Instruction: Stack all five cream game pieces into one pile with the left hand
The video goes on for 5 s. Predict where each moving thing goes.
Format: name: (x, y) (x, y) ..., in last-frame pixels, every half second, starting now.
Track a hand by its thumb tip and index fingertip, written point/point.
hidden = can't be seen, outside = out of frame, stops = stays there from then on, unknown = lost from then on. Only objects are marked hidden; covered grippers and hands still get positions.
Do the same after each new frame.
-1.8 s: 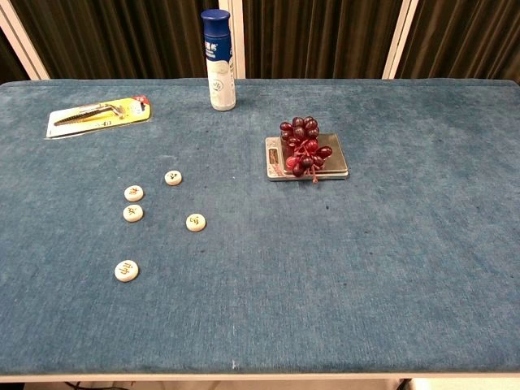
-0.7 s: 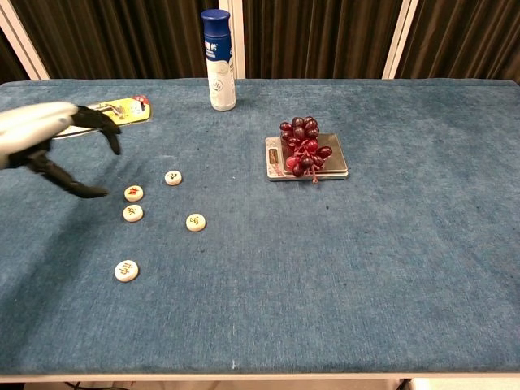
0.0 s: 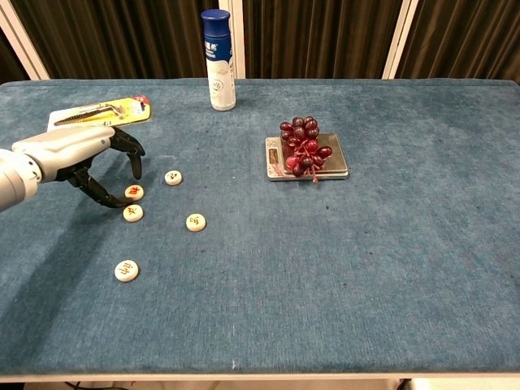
cream round game piece: (134, 193) (136, 192) (154, 171) (165, 172) (171, 172) stops
cream round game piece: (133, 213) (133, 213) (133, 213) (133, 213) (133, 213) (133, 213) (133, 213) (133, 213) (133, 213) (133, 213) (141, 195)
white and black robot hand: (131, 202)/(137, 177) (134, 200)/(137, 183) (153, 180)/(155, 163) (163, 180)/(165, 164) (169, 179)/(172, 164) (169, 179)/(174, 164) (168, 182)/(178, 149) (154, 193)/(168, 145) (135, 210)/(141, 183) (132, 221)/(135, 200) (140, 204)/(141, 187)

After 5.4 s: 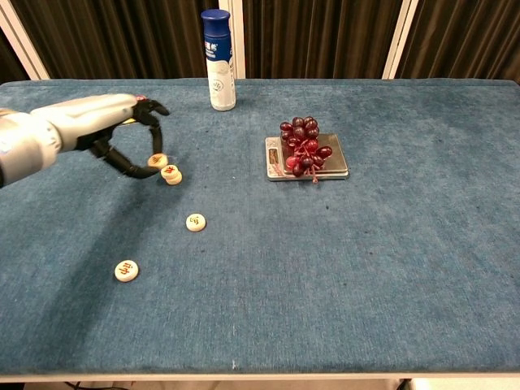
cream round game piece: (158, 162) (174, 161) (169, 165) (169, 168) (169, 168) (169, 168) hidden hidden hidden (169, 168) (169, 168)
cream round game piece: (196, 223) (196, 223) (196, 223) (196, 223) (196, 223) (196, 223) (196, 223) (196, 223) (191, 198) (182, 161) (171, 159)
white and black robot hand: (157, 170)/(158, 153) (174, 168)/(173, 153) (170, 172)/(169, 157) (169, 174)/(169, 159) (167, 175)/(174, 150) (174, 197)/(189, 161) (188, 232)/(202, 202) (192, 233)/(200, 214) (189, 208)/(194, 189) (180, 169)/(183, 152) (170, 166)/(172, 150)

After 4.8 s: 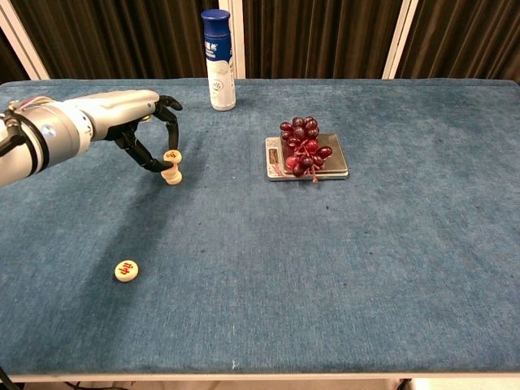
cream round game piece: (127, 271) (127, 271) (127, 271) (127, 271) (127, 271) (127, 271) (127, 271) (127, 271) (126, 268) (124, 262) (133, 198)
white and black robot hand: (171, 165)/(173, 149) (168, 168)/(170, 153) (169, 170)/(170, 154) (167, 170)/(173, 153) (130, 180)/(143, 149) (99, 236)/(119, 194) (106, 282)/(128, 240) (120, 283)/(139, 250) (120, 280)/(132, 252) (122, 274)/(130, 250) (131, 209)/(138, 188)

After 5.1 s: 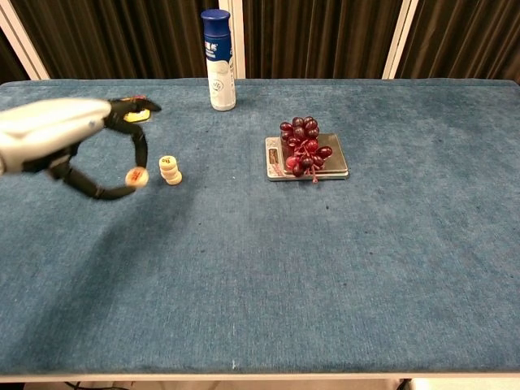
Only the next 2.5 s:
cream round game piece: (136, 178) (174, 151) (162, 155) (165, 156) stops
white and black robot hand: (133, 188)/(141, 167) (173, 158)/(175, 143) (162, 162)/(163, 147) (164, 164)/(166, 148) (158, 161)/(163, 137) (128, 143)/(144, 93)

